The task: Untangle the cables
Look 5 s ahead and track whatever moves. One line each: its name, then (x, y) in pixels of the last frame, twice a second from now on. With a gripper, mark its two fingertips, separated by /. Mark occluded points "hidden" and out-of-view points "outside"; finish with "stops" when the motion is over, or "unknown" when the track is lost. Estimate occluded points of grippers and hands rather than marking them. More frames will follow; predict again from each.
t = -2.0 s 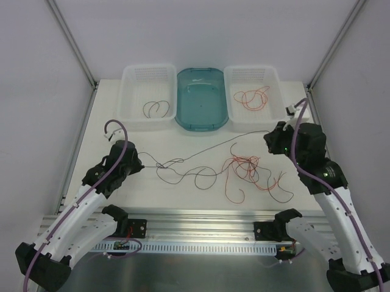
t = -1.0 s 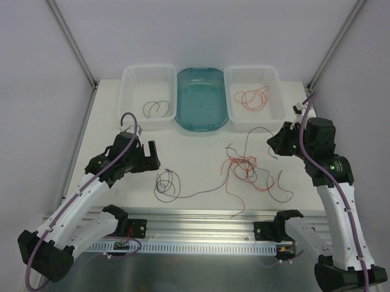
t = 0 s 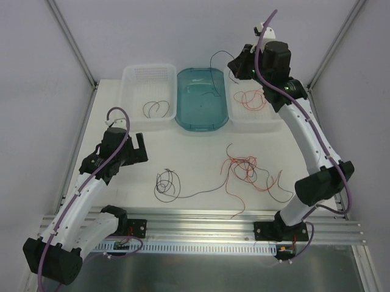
black cable: (218, 73) (197, 102) stops
robot's left gripper: (124, 157)/(146, 153) (124, 157)/(146, 153) (133, 158)/(154, 157) (152, 169)/(171, 171) (157, 179)/(177, 183) (165, 179)/(182, 184) (173, 168)/(187, 172) (177, 174)/(186, 176) (176, 183)/(185, 185) (176, 183)/(185, 184) (178, 185)/(183, 186)
robot's right gripper: (230, 64)/(230, 64) (204, 89)/(207, 89) (200, 97)/(214, 96) (201, 170)/(214, 162) (212, 187)/(225, 179) (230, 179)/(243, 177) (236, 175)/(249, 175) stops

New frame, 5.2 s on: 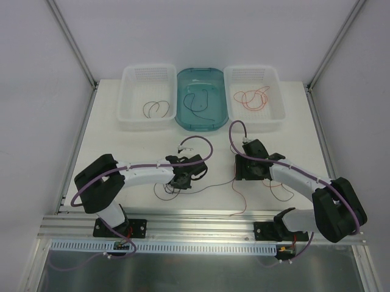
brown cable: (177, 187) (186, 170) (186, 163) (182, 160) (180, 160) (184, 155) (192, 144) (175, 145) (151, 149) (145, 126) (122, 94)
dark purple cable: (241, 165) (241, 165) (241, 165) (241, 165) (241, 165) (246, 163) (253, 159) (250, 164) (245, 172) stops
orange cable: (247, 174) (249, 172) (249, 172) (249, 172) (249, 172) (252, 171) (256, 170) (258, 171) stops
brown cable: (271, 181) (271, 181) (271, 181) (271, 181) (271, 181) (272, 181) (274, 181) (277, 182) (280, 183) stops
robot's left gripper: (181, 185)/(182, 186) (163, 141)/(164, 141) (161, 138)/(162, 138) (144, 113)/(145, 113) (128, 106)/(129, 106) (118, 105)/(119, 105) (111, 115)/(112, 115) (100, 133)/(100, 132) (110, 120)/(111, 120) (105, 70)/(106, 70) (120, 30)/(121, 30)
robot's right gripper: (237, 178)/(250, 178) (233, 181)/(246, 179) (202, 178)/(212, 171) (192, 180)/(202, 173) (184, 178)/(187, 175) (207, 176)/(207, 176) (259, 152)/(259, 152) (288, 144)/(288, 144) (251, 162)/(251, 162) (227, 177)/(242, 176) (220, 180)/(237, 177)

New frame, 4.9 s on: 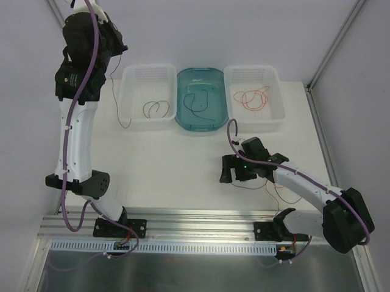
brown cable: (118, 97) (152, 72) (145, 99) (148, 98) stops
dark purple cable: (244, 174) (244, 174) (244, 174) (244, 174) (244, 174) (241, 174) (218, 177) (202, 178) (202, 178) (200, 178) (198, 178)
orange cable: (261, 173) (261, 172) (261, 172) (261, 172) (261, 172) (258, 170) (235, 170) (220, 171) (220, 173) (220, 175) (220, 177)
brown cable: (281, 183) (281, 183) (281, 183) (281, 183) (281, 183) (279, 183) (257, 179) (243, 176) stops
robot's left gripper: (119, 33)/(121, 33) (116, 10)/(117, 10) (145, 63)/(146, 63) (144, 90)/(158, 88) (159, 117)/(178, 114) (170, 165)/(188, 165) (178, 175)/(196, 174) (187, 179)/(204, 181) (212, 184)/(221, 192) (213, 188)/(213, 188) (210, 170)/(210, 171)
robot's right gripper: (221, 180)/(237, 178) (218, 179)/(235, 175) (218, 180)/(235, 176) (228, 177)/(247, 173) (258, 165)/(278, 168) (262, 171)/(265, 171) (226, 170)/(226, 170) (219, 168)/(230, 168) (236, 164)/(253, 164) (234, 167)/(252, 167) (217, 179)/(232, 176)

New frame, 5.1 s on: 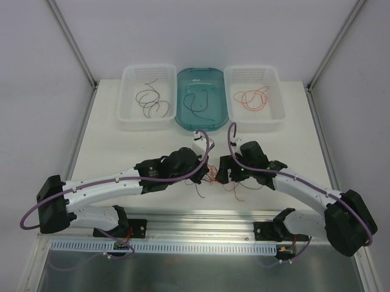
dark purple cable: (197, 178) (179, 172) (160, 166) (145, 162) (156, 171) (155, 172) (153, 171) (132, 170) (119, 167) (140, 166) (161, 165)
orange cable: (220, 177) (213, 172) (206, 166) (199, 162) (194, 168) (195, 170) (201, 172) (250, 172) (276, 172) (261, 172) (245, 173)
brown cable: (241, 176) (234, 174) (228, 172) (221, 170) (213, 175) (213, 175) (219, 176) (261, 174) (285, 173) (275, 173) (265, 174)
robot's left gripper: (209, 169)/(209, 170) (193, 157)/(194, 157) (136, 141)/(136, 141) (141, 146)/(142, 146) (156, 153)/(157, 153) (156, 158)/(157, 158) (151, 155)/(152, 155) (122, 149)/(122, 149) (114, 144)/(115, 144) (130, 129)/(131, 129) (149, 129)/(149, 129)
robot's right gripper: (215, 179)/(229, 176) (218, 177)/(218, 177) (259, 163)/(259, 163) (254, 164)/(262, 165) (213, 167)/(225, 164) (177, 161)/(190, 159) (185, 172)/(187, 172) (248, 154)/(248, 154) (281, 145)/(281, 145) (241, 161)/(249, 162) (211, 167)/(221, 163)

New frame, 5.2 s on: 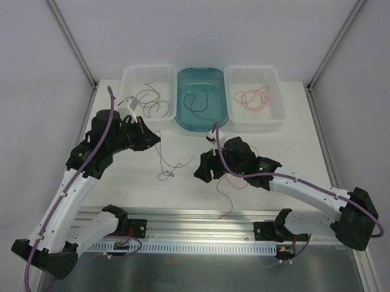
dark purple cable: (168, 164) (170, 167) (170, 168) (172, 170) (180, 171) (188, 170) (191, 170) (191, 171) (194, 172) (194, 173) (194, 176)
robot's left gripper: (160, 138)/(160, 138) (167, 143)/(168, 143) (170, 144)/(171, 144) (172, 144)/(173, 144) (172, 145)/(172, 145) (165, 162)/(174, 160) (171, 174)/(188, 175) (182, 181)/(195, 181) (192, 181)/(200, 180) (193, 180)/(194, 179) (194, 180)/(194, 180)
robot's right gripper: (195, 174)/(204, 167) (178, 181)/(186, 175) (173, 172)/(182, 170) (174, 175)/(180, 174) (189, 172)/(189, 172) (208, 165)/(208, 165) (205, 155)/(205, 155) (206, 159)/(206, 159) (202, 160)/(202, 160) (201, 162)/(211, 161) (204, 170)/(208, 169)

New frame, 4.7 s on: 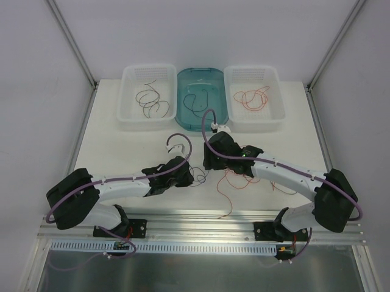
dark purple cable: (194, 174) (194, 176) (193, 178) (191, 177) (188, 174) (185, 174) (183, 174) stops
robot's left gripper: (193, 178)/(194, 178) (194, 182)/(194, 182) (191, 185)/(191, 185) (187, 186)/(188, 186) (183, 184)/(184, 184) (176, 176)/(178, 175) (168, 172)/(188, 168) (181, 169)/(194, 167) (185, 172)/(192, 171) (188, 172)/(191, 171) (188, 170)/(188, 170)
robot's right gripper: (204, 164)/(215, 163) (199, 174)/(203, 173) (195, 180)/(199, 179) (198, 178)/(198, 178) (204, 157)/(204, 157) (206, 160)/(206, 160) (206, 168)/(217, 164) (216, 167)/(236, 161) (220, 170)/(240, 164) (220, 171)/(240, 165) (215, 171)/(234, 166)

